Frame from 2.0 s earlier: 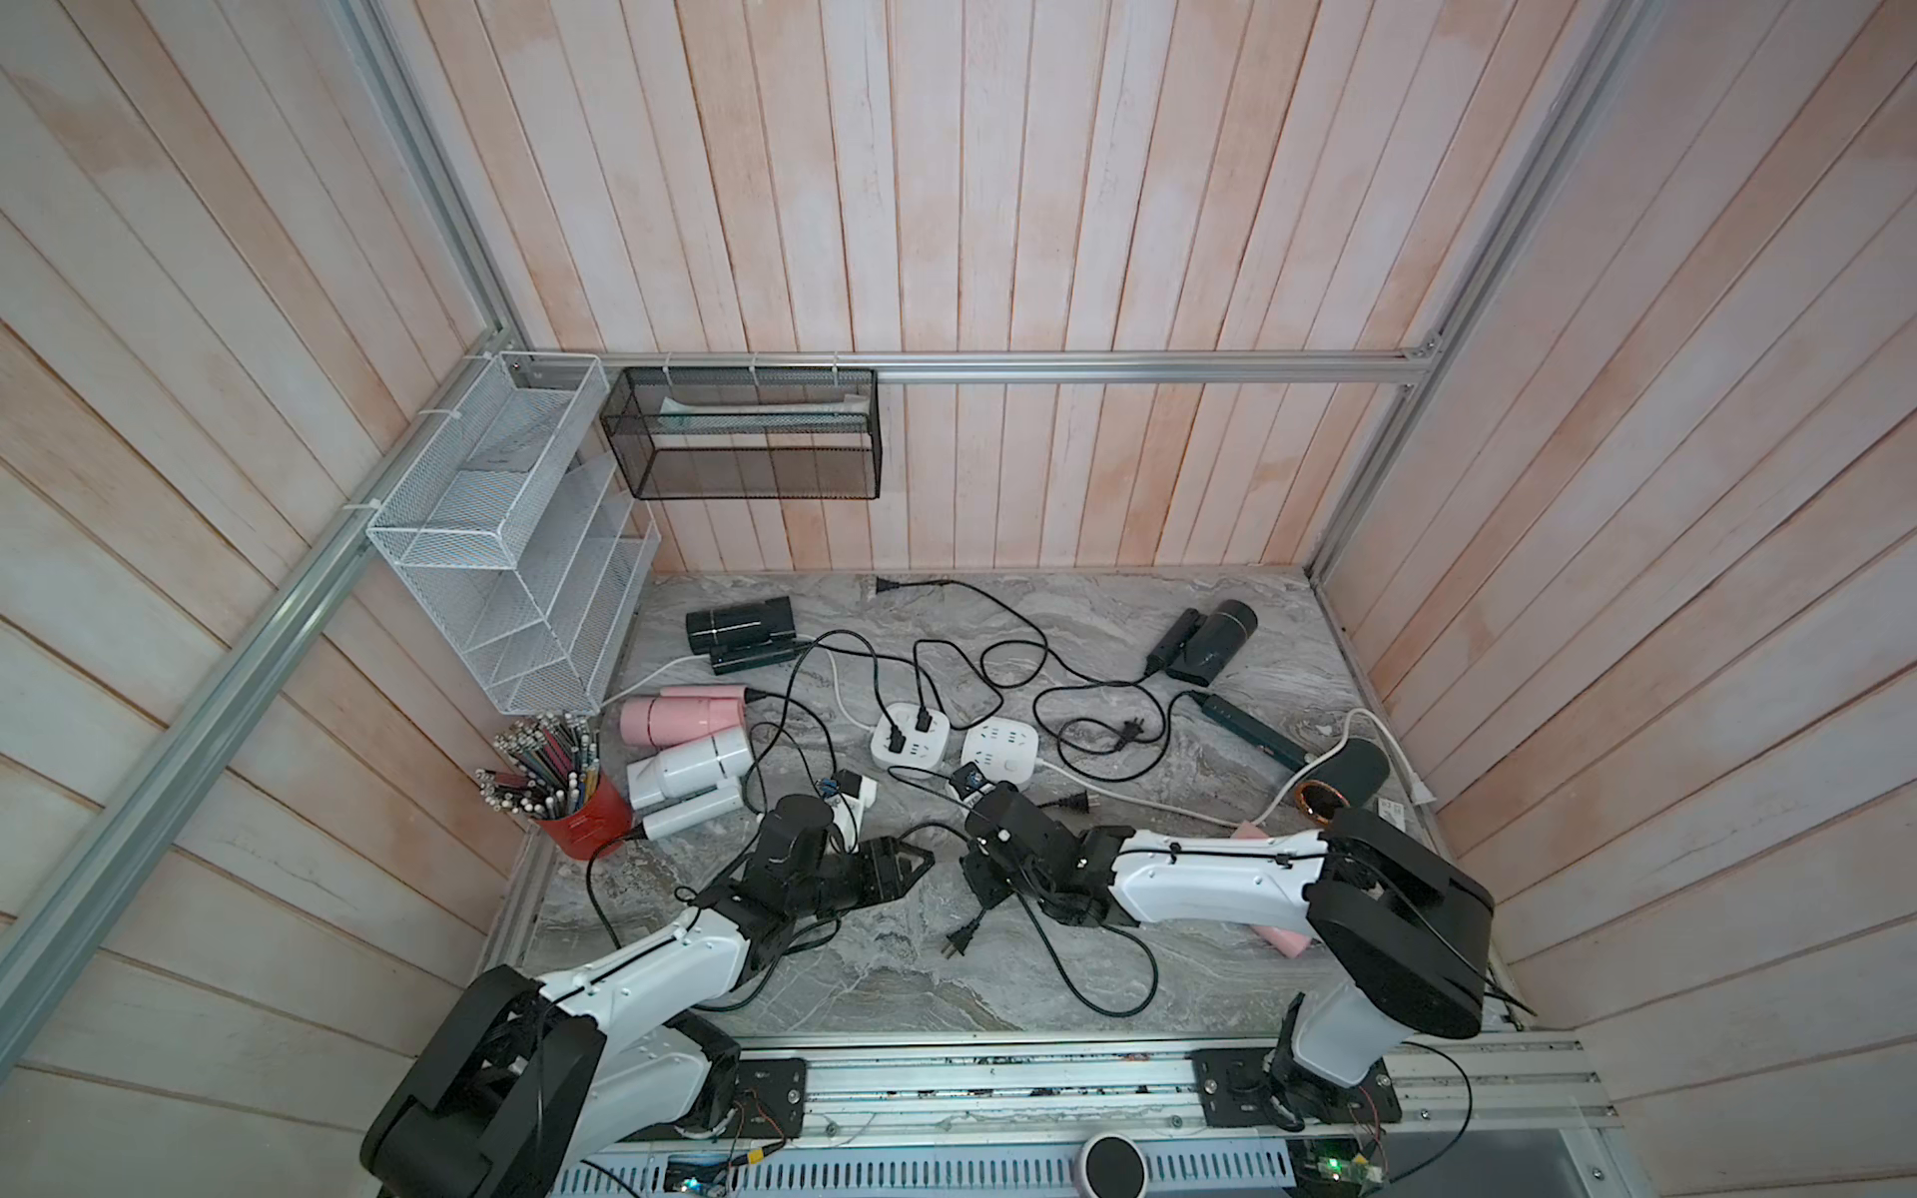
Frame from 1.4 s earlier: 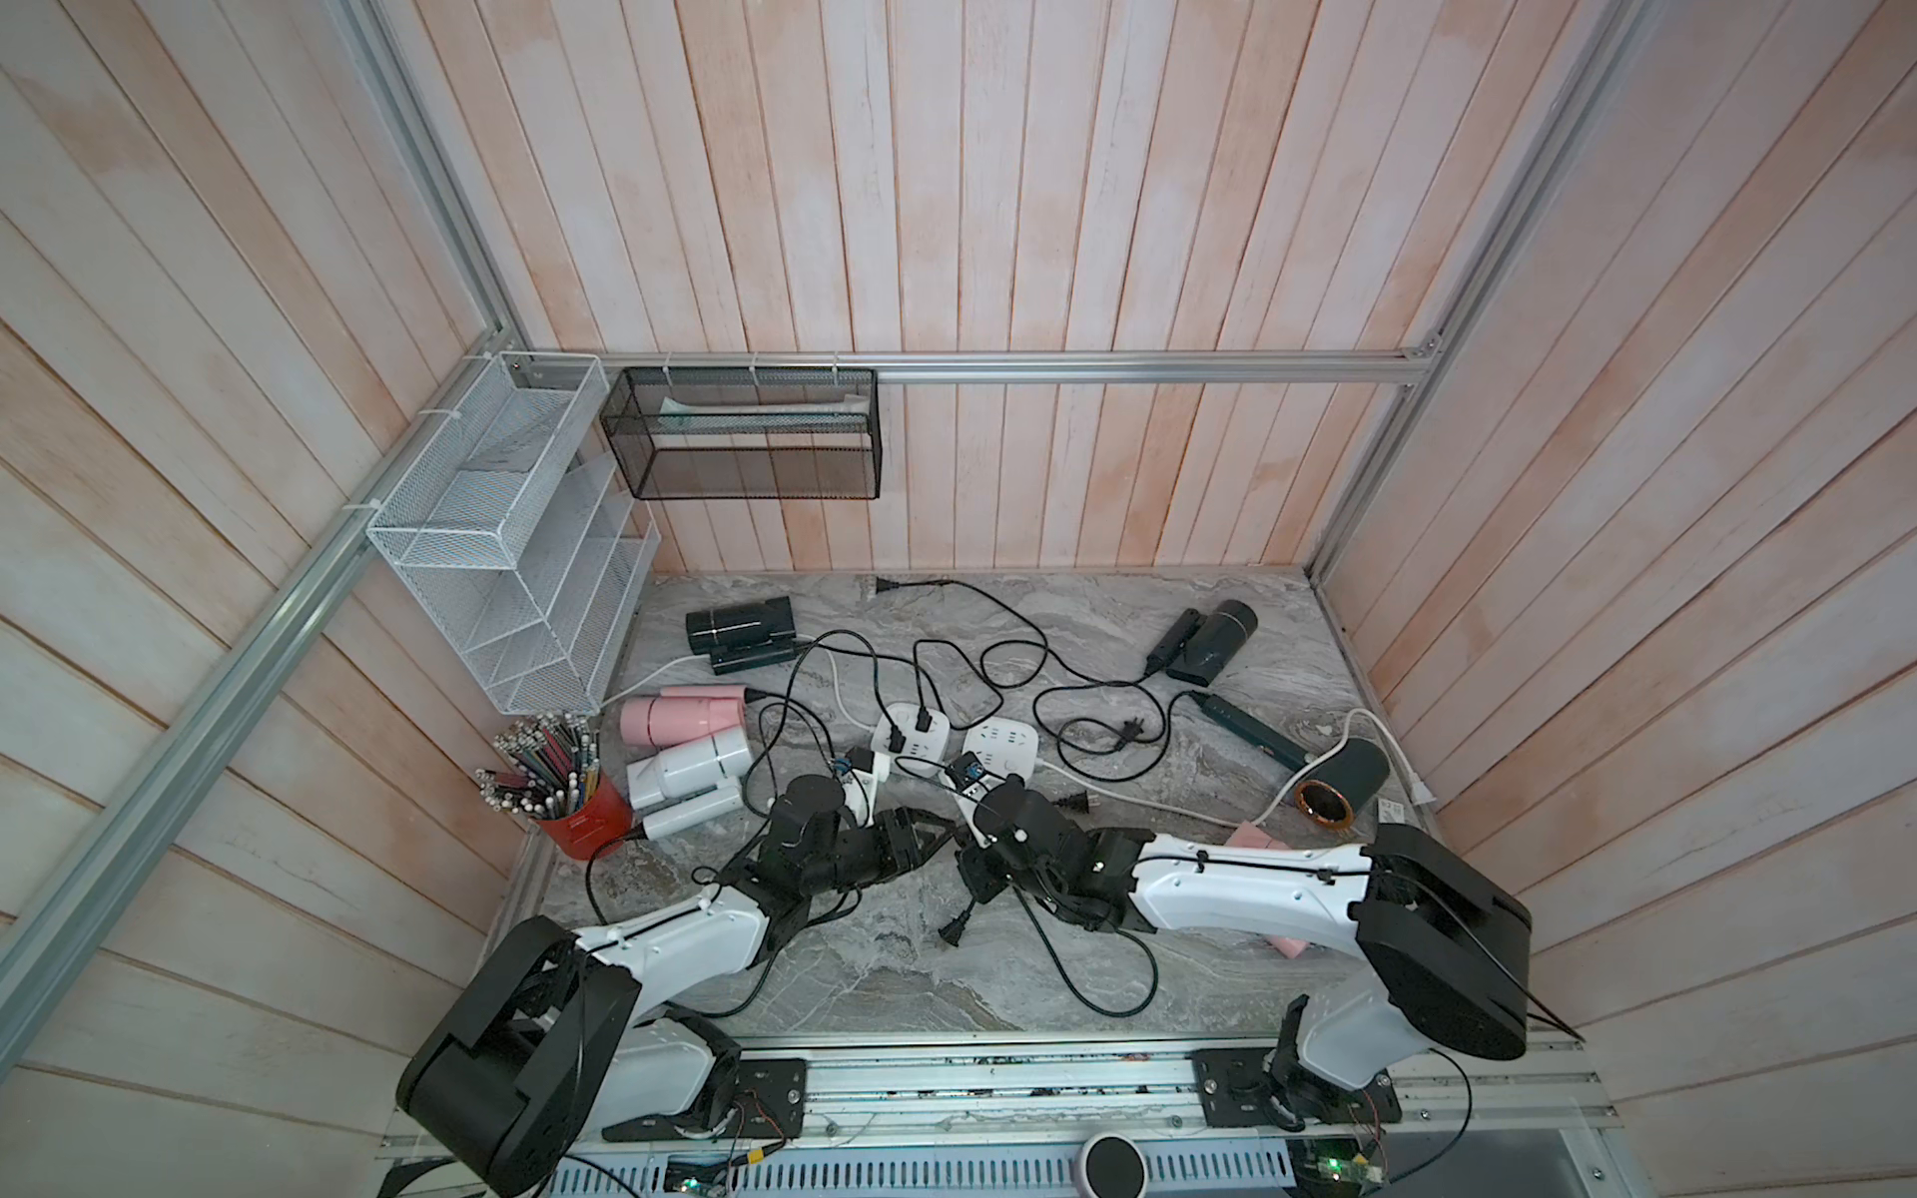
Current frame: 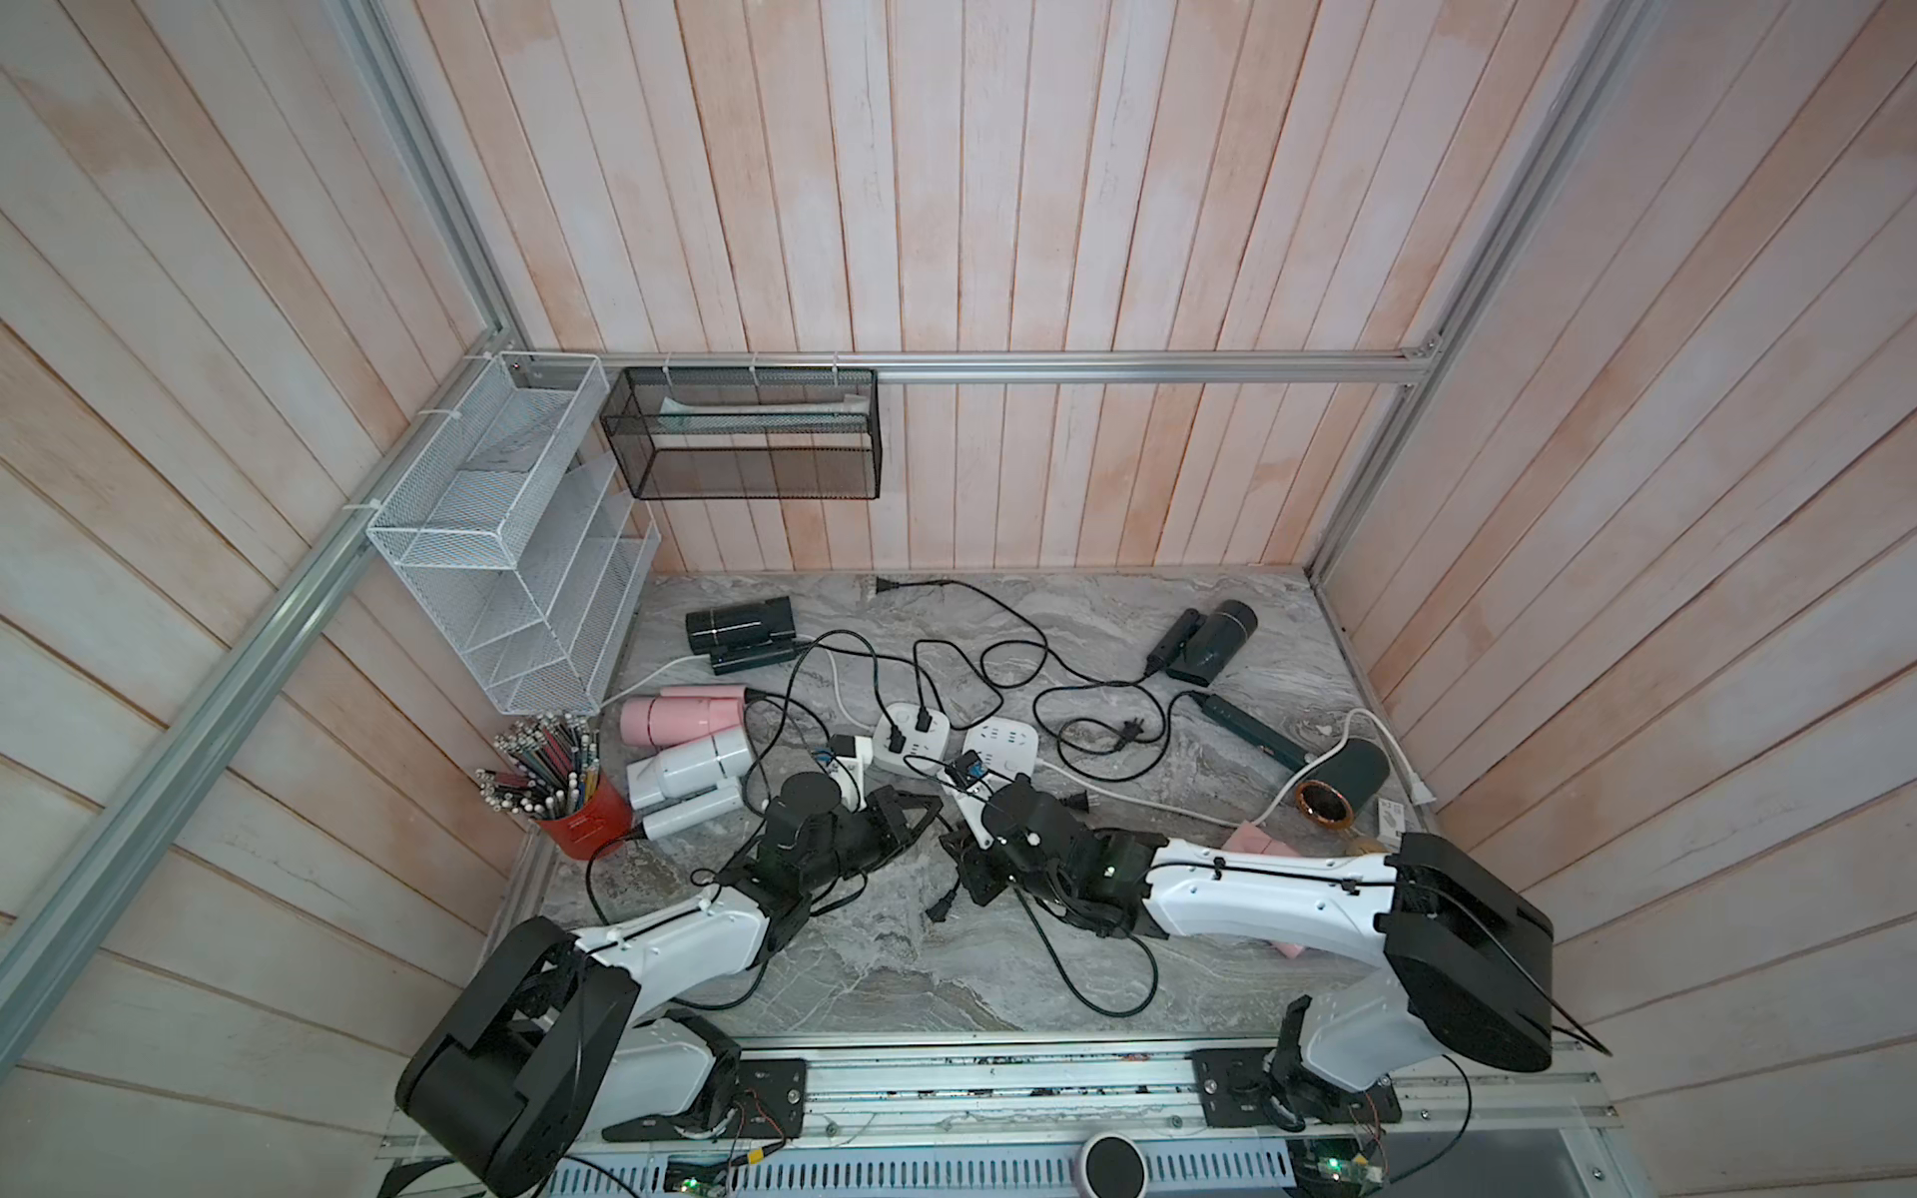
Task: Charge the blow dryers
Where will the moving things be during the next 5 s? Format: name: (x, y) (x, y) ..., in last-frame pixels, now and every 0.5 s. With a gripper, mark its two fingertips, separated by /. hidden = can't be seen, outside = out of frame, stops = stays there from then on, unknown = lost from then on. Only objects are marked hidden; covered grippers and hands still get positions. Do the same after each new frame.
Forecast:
left gripper: (940, 800)/(931, 815) (920, 788)/(911, 806) (908, 788)/(902, 806) (908, 788)/(902, 806) (906, 789)/(900, 806) (905, 791)/(899, 806) (899, 791)/(893, 806) (896, 803)/(890, 818) (920, 842)/(911, 860) (938, 852)/(929, 870) (937, 844)/(928, 862)
right gripper: (940, 833)/(962, 881) (949, 866)/(979, 907) (938, 875)/(968, 916) (930, 882)/(957, 919) stops

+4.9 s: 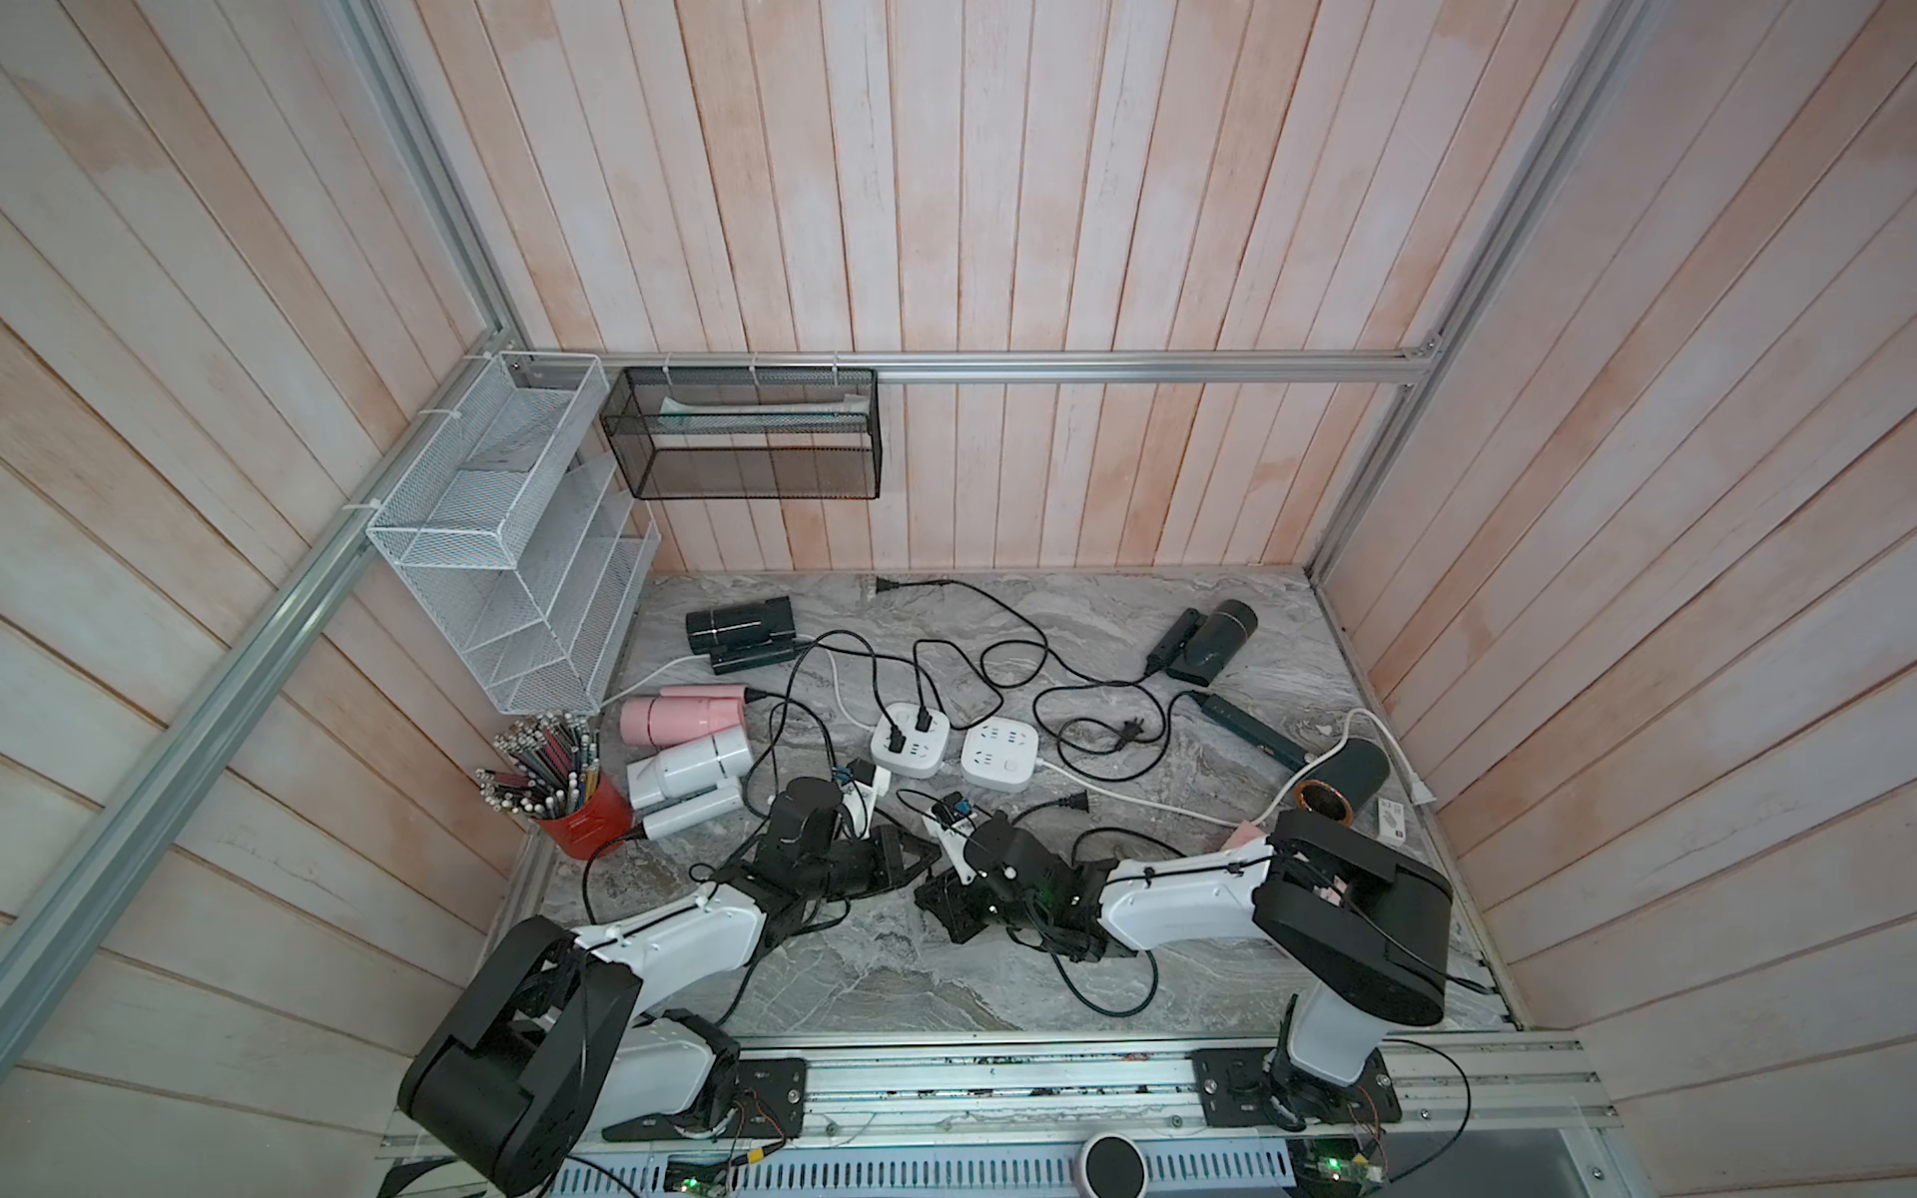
black plug on long cord: (926, 887) (928, 878) (935, 867) (940, 861) (940, 860) (940, 860) (940, 860) (935, 830) hidden hidden hidden
left gripper: (938, 848)/(929, 866) (933, 830)/(924, 845) (931, 820)/(923, 835) (930, 820)/(923, 835) (936, 833)/(929, 849) (947, 851)/(938, 869) (944, 848)/(935, 866) (938, 809)/(929, 833) (934, 780)/(926, 807) (931, 751)/(924, 781) (929, 728)/(923, 761)
right gripper: (917, 890)/(944, 928) (917, 878)/(946, 917) (921, 877)/(949, 915) (929, 880)/(955, 918) (931, 881)/(958, 919) (931, 881)/(958, 919) (931, 881)/(958, 919) (929, 863)/(962, 904) (948, 849)/(979, 895) (967, 835)/(996, 885) (982, 824)/(1009, 878)

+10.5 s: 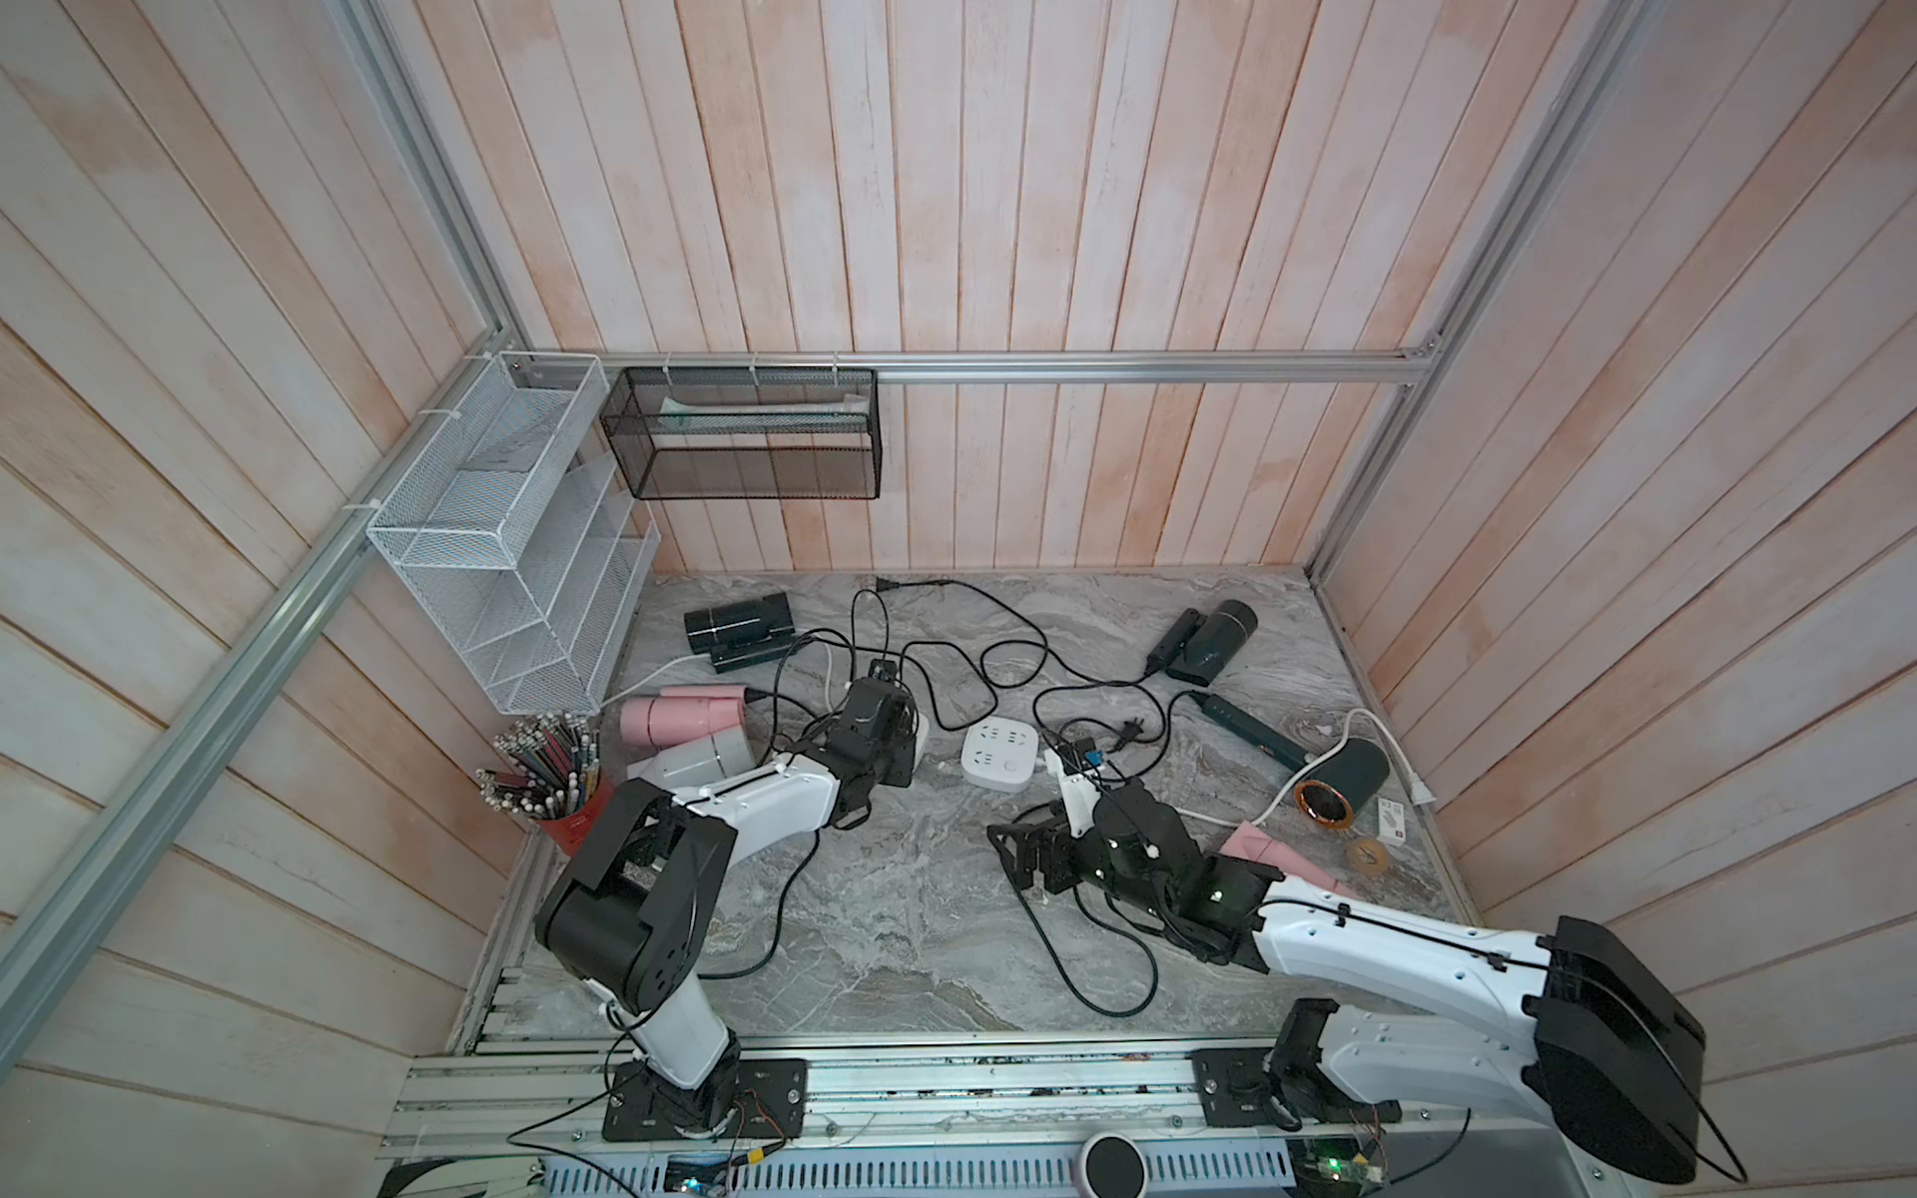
left gripper: (914, 743)/(908, 779) (905, 737)/(899, 785) (899, 740)/(884, 791) (895, 717)/(884, 761) (914, 705)/(903, 743) (966, 708)/(951, 743) (994, 711)/(976, 744) (994, 711)/(976, 744) (988, 694)/(972, 727) (948, 649)/(939, 682) (943, 628)/(934, 661)
right gripper: (988, 827)/(1015, 881) (1009, 809)/(1033, 860) (1033, 722)/(1051, 764) (1017, 718)/(1035, 756) (1020, 722)/(1038, 760) (1055, 739)/(1070, 781) (1075, 755)/(1090, 801) (1075, 761)/(1090, 809) stops

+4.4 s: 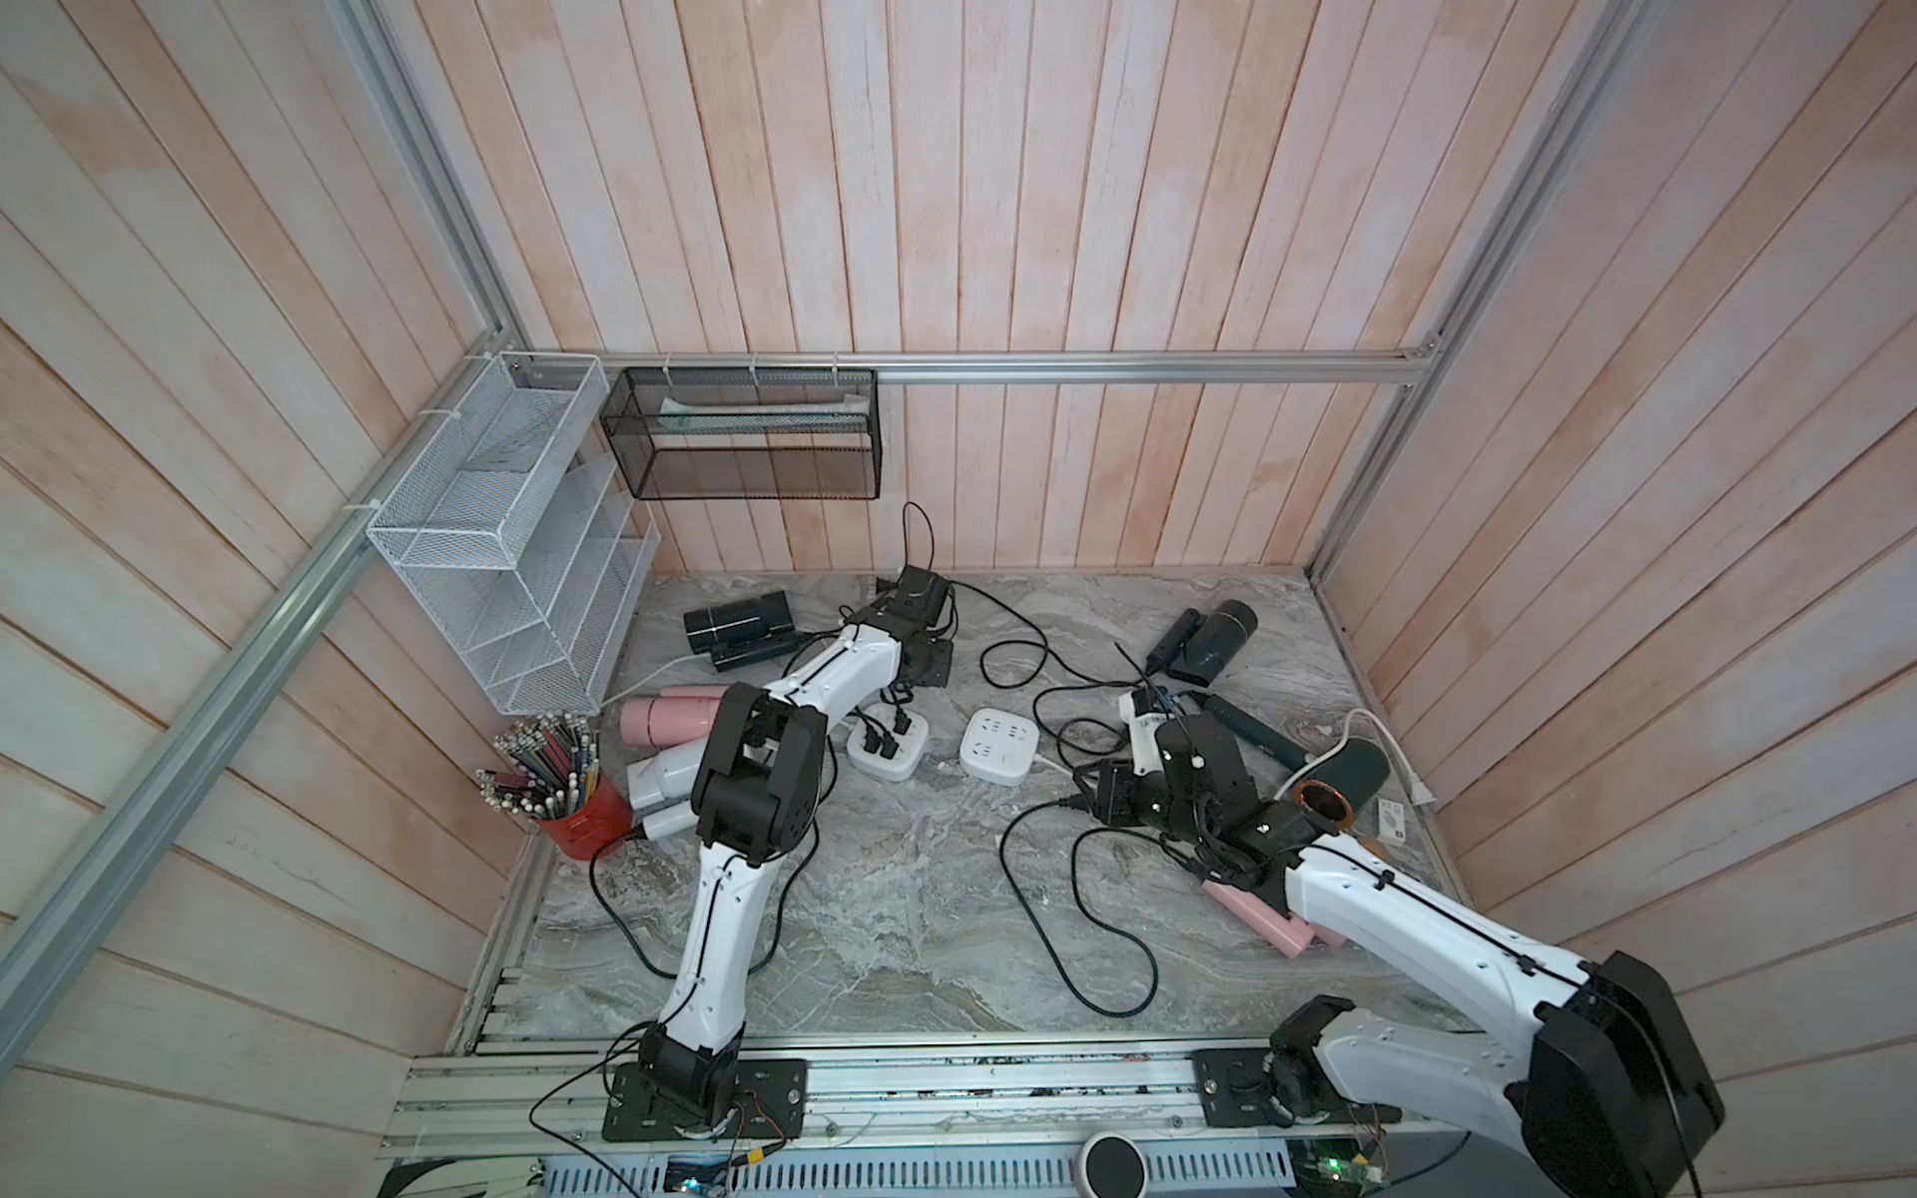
left gripper: (949, 653)/(940, 686) (944, 632)/(935, 665) (956, 638)/(945, 671) (981, 692)/(966, 723) (984, 734)/(969, 761) (989, 738)/(973, 764) (990, 746)/(975, 770) (992, 770)/(977, 796) stops
right gripper: (1075, 770)/(1090, 815) (1085, 768)/(1101, 813) (1117, 734)/(1132, 776) (1166, 670)/(1178, 706) (1179, 646)/(1193, 682) (1176, 632)/(1189, 666) (1176, 634)/(1185, 669) (1152, 705)/(1163, 743) (1125, 740)/(1135, 776) (1122, 727)/(1130, 760) (1142, 710)/(1149, 743)

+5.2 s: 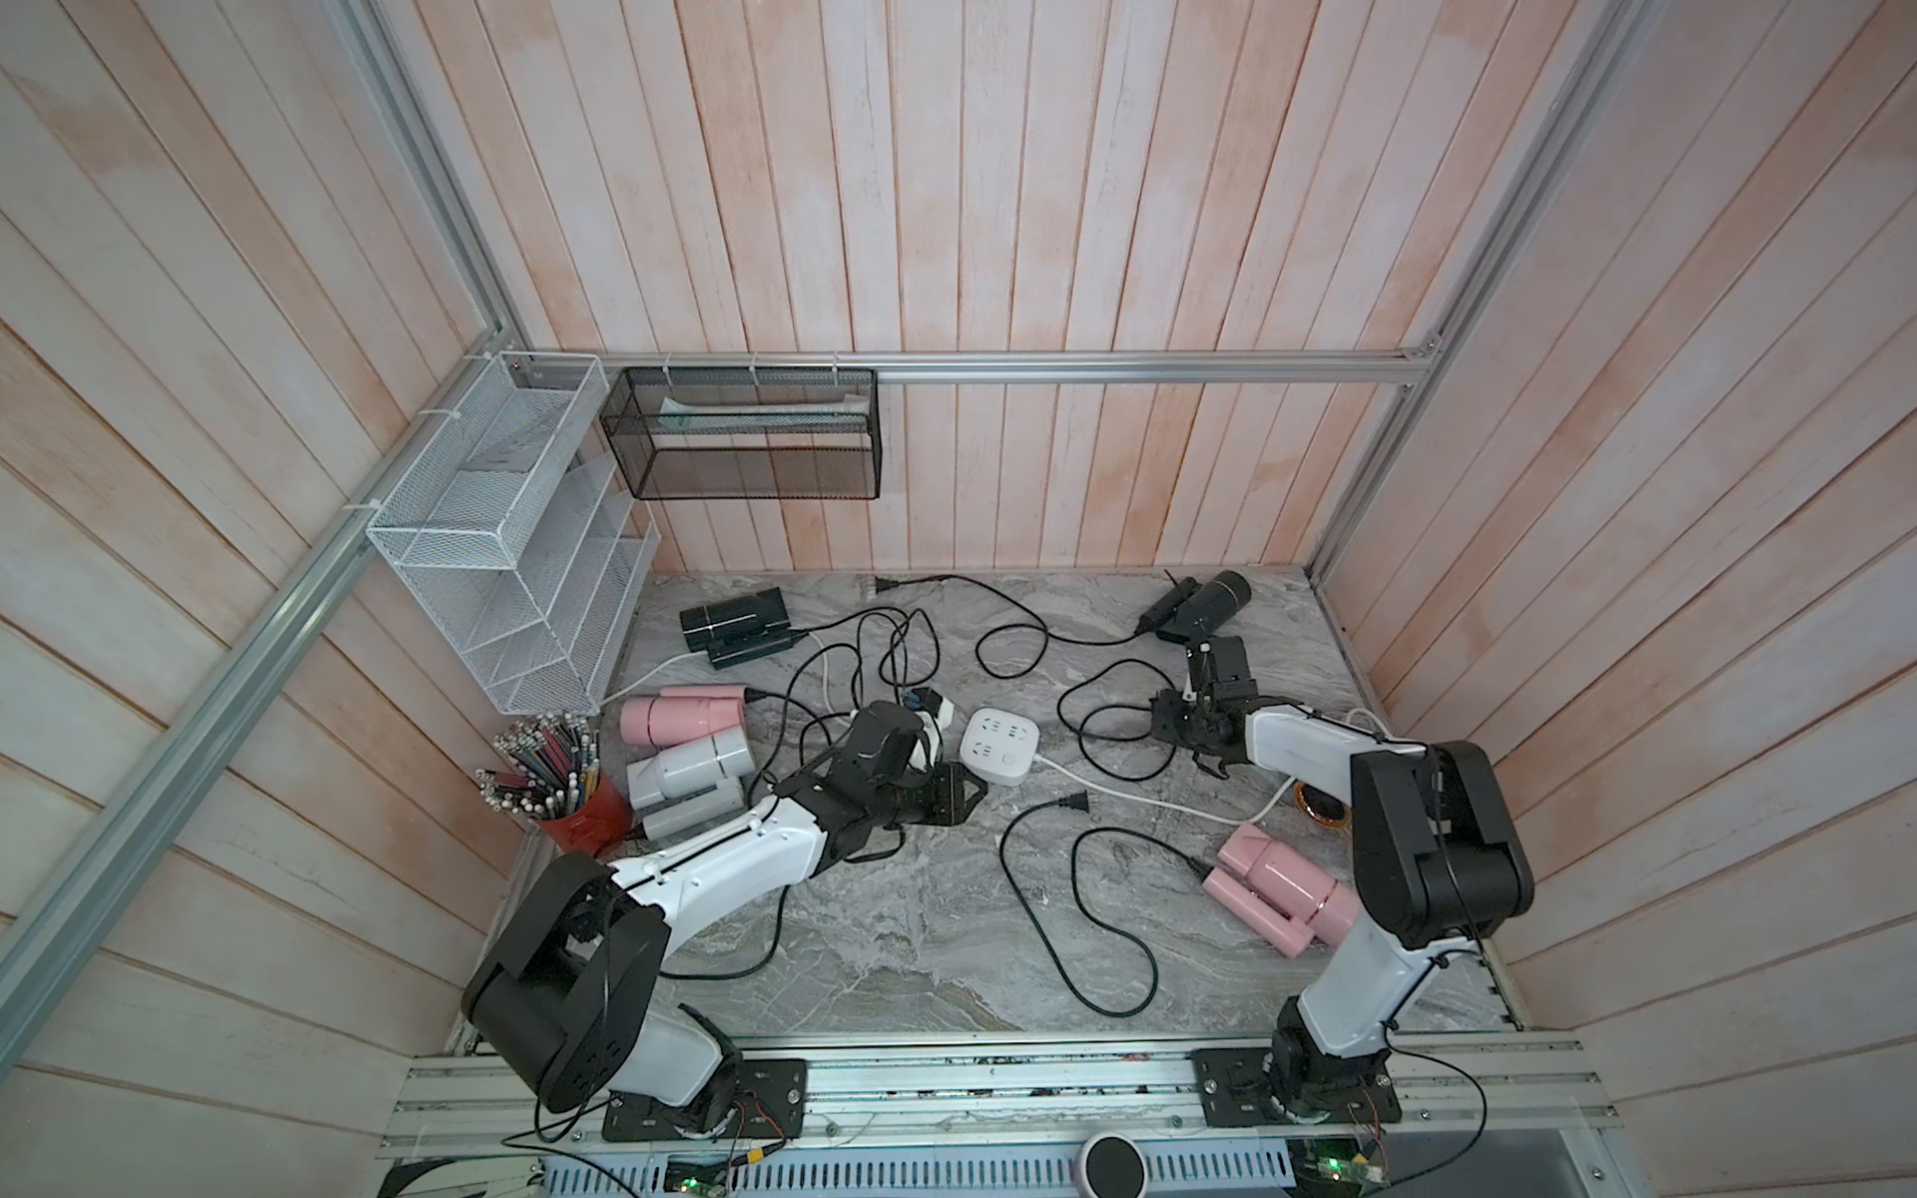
left gripper: (988, 782)/(973, 809) (958, 734)/(947, 758) (958, 716)/(944, 746) (949, 719)/(931, 752) (940, 719)/(926, 752) (941, 718)/(926, 751) (942, 713)/(927, 746) (943, 708)/(928, 741) (945, 713)/(930, 744) stops
right gripper: (1150, 704)/(1156, 737) (1111, 668)/(1120, 701) (1060, 644)/(1072, 671) (1036, 647)/(1048, 671) (1035, 643)/(1046, 667) (1043, 638)/(1052, 662) (1062, 636)/(1069, 663) stops

